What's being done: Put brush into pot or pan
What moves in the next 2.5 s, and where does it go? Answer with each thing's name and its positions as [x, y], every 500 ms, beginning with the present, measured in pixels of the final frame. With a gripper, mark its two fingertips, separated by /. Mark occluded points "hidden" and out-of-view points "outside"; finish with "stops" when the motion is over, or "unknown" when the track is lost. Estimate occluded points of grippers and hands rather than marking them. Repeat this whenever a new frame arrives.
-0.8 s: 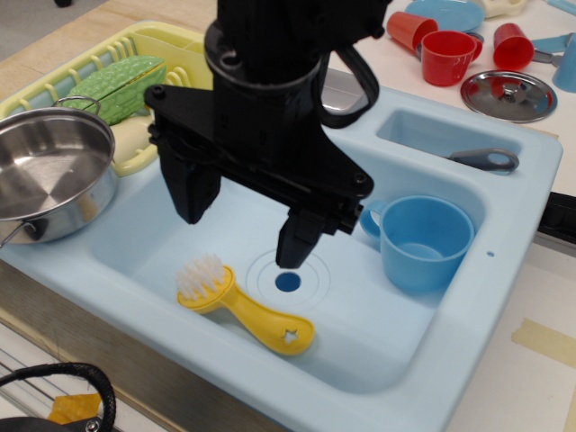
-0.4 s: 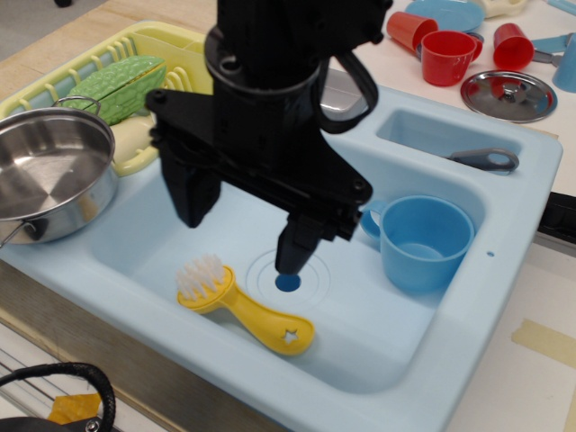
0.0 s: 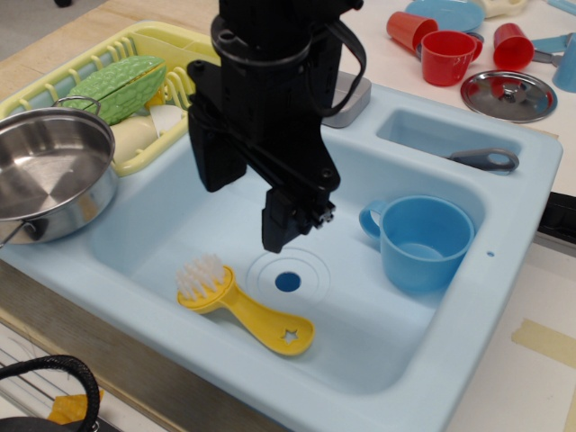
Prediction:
yellow dish brush: [245, 306] [245, 304] [244, 297] [244, 290] [236, 292] [232, 260]
black robot gripper: [212, 190]/[272, 250] [212, 225]/[248, 294] [218, 250]/[248, 312] [224, 274]/[248, 330] [226, 286]/[238, 324] [234, 255]/[239, 278]

